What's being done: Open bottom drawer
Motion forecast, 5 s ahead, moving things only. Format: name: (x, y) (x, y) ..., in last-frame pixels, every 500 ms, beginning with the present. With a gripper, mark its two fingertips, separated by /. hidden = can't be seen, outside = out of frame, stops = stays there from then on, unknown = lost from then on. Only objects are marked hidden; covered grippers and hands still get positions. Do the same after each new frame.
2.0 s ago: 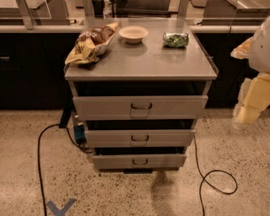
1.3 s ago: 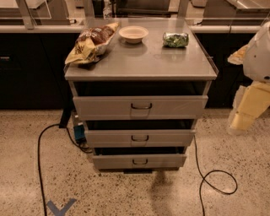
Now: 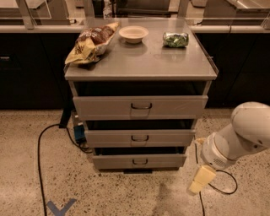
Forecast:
robot gripper with yellow fingers: (195, 141)/(191, 193) (191, 141)/(188, 184) (192, 142)/(189, 186) (185, 153)/(179, 193) (177, 159)/(168, 196) (170, 162)/(161, 197) (165, 162)/(155, 196) (167, 160)/(154, 194) (170, 161)/(156, 194) (169, 160)/(156, 194) (166, 157)/(154, 191)

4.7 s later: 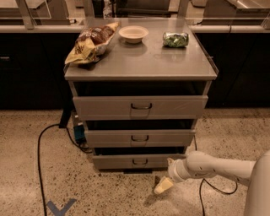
robot gripper with yellow fingers: (168, 159)/(155, 193) (165, 156)/(153, 190) (163, 156)/(150, 188) (162, 156)/(149, 187) (162, 156)/(148, 186) (162, 150)/(146, 178) (161, 147)/(144, 174) (159, 148)/(144, 175) (159, 150)/(145, 176) stops

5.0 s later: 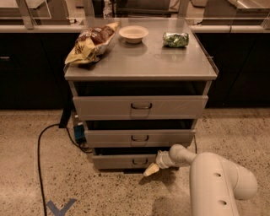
robot gripper with yellow fingers: (159, 151)/(144, 175) (159, 152)/(145, 177) (162, 154)/(149, 181) (164, 160)/(152, 189) (162, 162)/(151, 192) (161, 159)/(149, 189) (157, 158)/(146, 187) (155, 157)/(143, 186) (154, 156)/(142, 185) stops

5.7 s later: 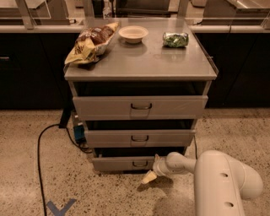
gray drawer with black handle: (139, 159) (139, 159) (139, 159) (139, 159) (139, 159) (139, 160) (139, 161) (139, 164) (140, 167) (140, 169) (140, 174)
robot gripper with yellow fingers: (156, 155)/(143, 183) (156, 154)/(142, 181) (155, 151)/(141, 178) (154, 149)/(140, 175) (154, 153)/(140, 178) (154, 154)/(141, 178) (154, 155)/(141, 181) (154, 160)/(142, 186) (155, 164)/(143, 190) (158, 169)/(146, 197) (163, 177)/(151, 206)

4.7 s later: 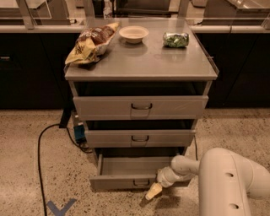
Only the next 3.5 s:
gray drawer with black handle: (140, 170) (140, 174) (140, 174) (140, 174) (140, 175) (141, 176) (141, 180) (141, 180)
robot gripper with yellow fingers: (159, 170)/(147, 199) (163, 177)/(151, 206) (160, 174)/(148, 203) (156, 172)/(145, 202) (157, 177)/(146, 206) (157, 183)/(147, 210) (157, 189)/(149, 213) (158, 188)/(151, 214)

